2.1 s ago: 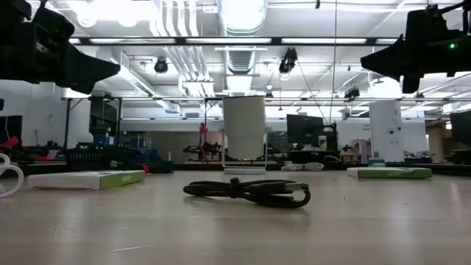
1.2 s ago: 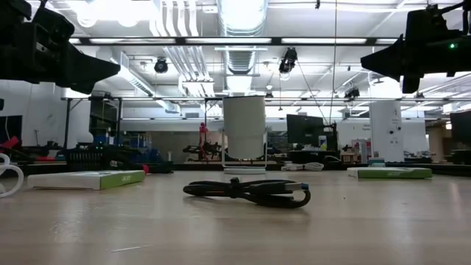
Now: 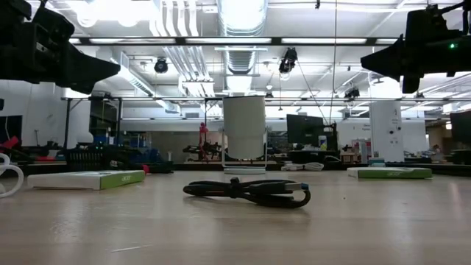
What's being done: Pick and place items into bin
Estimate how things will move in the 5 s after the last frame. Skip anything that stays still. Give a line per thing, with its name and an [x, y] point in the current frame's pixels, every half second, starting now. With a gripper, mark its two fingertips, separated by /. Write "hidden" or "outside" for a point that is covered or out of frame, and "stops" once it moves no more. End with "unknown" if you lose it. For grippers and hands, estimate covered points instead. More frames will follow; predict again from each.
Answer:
robot's left gripper: [117, 74]/[117, 74] [117, 74]/[117, 74] [117, 74]/[117, 74] [117, 74]/[117, 74] [117, 74]/[117, 74] [117, 74]/[117, 74] [117, 74]/[117, 74] [117, 74]/[117, 74] [118, 72]/[118, 72] [119, 54]/[119, 54] [125, 50]/[124, 45]
robot's right gripper: [359, 63]/[359, 64] [359, 63]/[359, 64] [359, 63]/[359, 65] [359, 63]/[359, 64] [359, 63]/[359, 64] [359, 63]/[359, 64] [359, 63]/[359, 64] [359, 63]/[359, 64] [359, 63]/[359, 64] [360, 55]/[360, 57] [355, 50]/[357, 52]

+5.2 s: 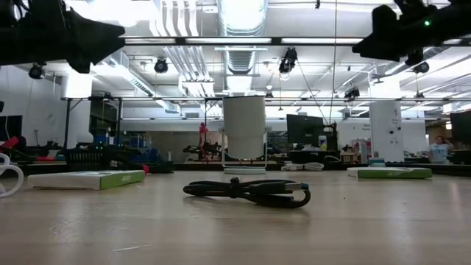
robot's left gripper: [125, 44]/[125, 36] [127, 44]/[126, 35] [128, 48]/[128, 40] [129, 45]/[128, 36] [131, 52]/[131, 44] stops
robot's right gripper: [350, 51]/[357, 55] [340, 76]/[352, 78] [331, 85]/[343, 88] [345, 117]/[357, 116] [351, 143]/[366, 139] [354, 149]/[370, 145] [349, 141]/[371, 139] [348, 138]/[373, 139] [358, 149]/[383, 144] [368, 156]/[392, 147] [359, 160]/[383, 154]

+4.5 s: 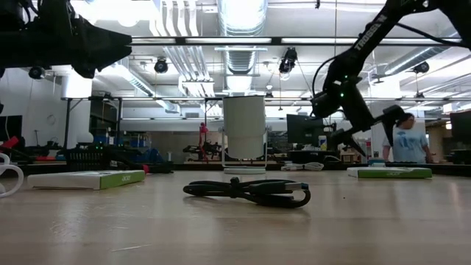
teal plastic bin: hidden hidden hidden hidden [467, 141] [462, 150] [457, 156] stops
robot's right gripper: [368, 156]/[392, 147] [359, 160]/[383, 154] [363, 162]/[387, 155] [365, 163]/[388, 155] [369, 162]/[384, 157] [372, 161]/[382, 158] [372, 161]/[381, 157] [370, 158]/[383, 152] [373, 156]/[381, 153] [375, 157]/[377, 156] [374, 157]/[375, 156]

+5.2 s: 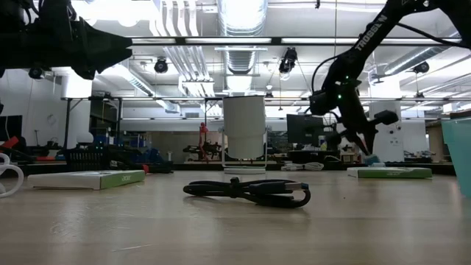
small blue and white box: [372, 160] [358, 147] [336, 132] [316, 121] [279, 94] [255, 74] [240, 58] [239, 54] [243, 56] [241, 53] [237, 47]
robot's left gripper: [132, 57]/[132, 50] [132, 56]/[131, 49] [132, 56]/[131, 49] [132, 56]/[131, 49] [132, 56]/[131, 49] [137, 44]/[123, 33] [182, 44]/[173, 37] [220, 61]/[218, 56] [228, 61]/[224, 55] [236, 51]/[232, 44] [240, 54]/[237, 47]
robot's right gripper: [368, 155]/[369, 154] [354, 139]/[355, 138] [333, 123]/[334, 123] [314, 112]/[316, 112] [276, 80]/[278, 81] [250, 54]/[250, 55] [241, 41]/[242, 42] [240, 35]/[241, 36] [244, 41]/[244, 42] [242, 38]/[242, 39] [236, 30]/[236, 31]

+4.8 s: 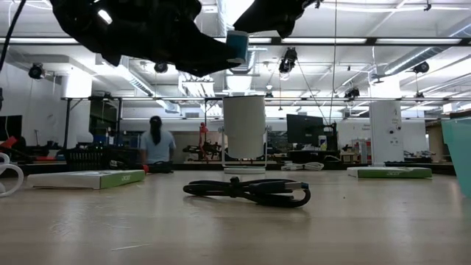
small blue and white box: [237, 47] [237, 48] [228, 61] [183, 75] [157, 90] [137, 105] [115, 121] [99, 135] hidden hidden hidden
robot's left gripper: [239, 56]/[235, 50] [242, 42]/[241, 36] [237, 58]/[235, 55] [188, 74]/[187, 72] [156, 87]/[160, 84] [138, 107]/[145, 104] [115, 120]/[123, 121] [98, 133]/[106, 136] [93, 131]/[109, 139] [117, 122]/[128, 117] [121, 107]/[114, 89]
robot's right gripper: [236, 30]/[237, 31] [236, 29]/[236, 30] [234, 27]/[235, 28] [236, 26]/[237, 28] [236, 40]/[236, 41] [241, 41]/[241, 41] [244, 58]/[244, 59] [245, 67]/[245, 67] stops

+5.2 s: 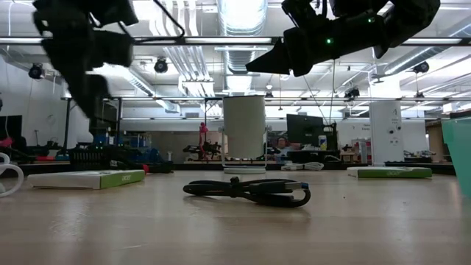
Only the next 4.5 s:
small black block: hidden hidden hidden hidden hidden hidden hidden hidden [53, 149] [99, 132]
robot's left gripper: [91, 115]/[82, 96] outside outside outside outside outside outside outside [20, 157]/[3, 157] [118, 117]/[117, 114]

